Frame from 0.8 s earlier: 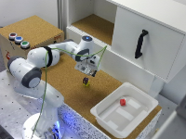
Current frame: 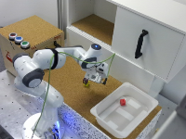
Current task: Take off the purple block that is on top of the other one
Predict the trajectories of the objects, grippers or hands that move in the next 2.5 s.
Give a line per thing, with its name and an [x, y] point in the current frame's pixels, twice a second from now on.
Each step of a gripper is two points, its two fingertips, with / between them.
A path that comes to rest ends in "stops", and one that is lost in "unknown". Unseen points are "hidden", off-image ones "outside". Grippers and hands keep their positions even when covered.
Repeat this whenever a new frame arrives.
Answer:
purple block: [85, 81] [85, 81] [85, 81] [84, 81] [80, 80] [77, 80]
gripper: [100, 79]/[90, 75] [100, 80]/[93, 78] [97, 80]/[95, 79] [92, 79]/[92, 79] [80, 72]/[80, 72] [79, 71]/[79, 71]

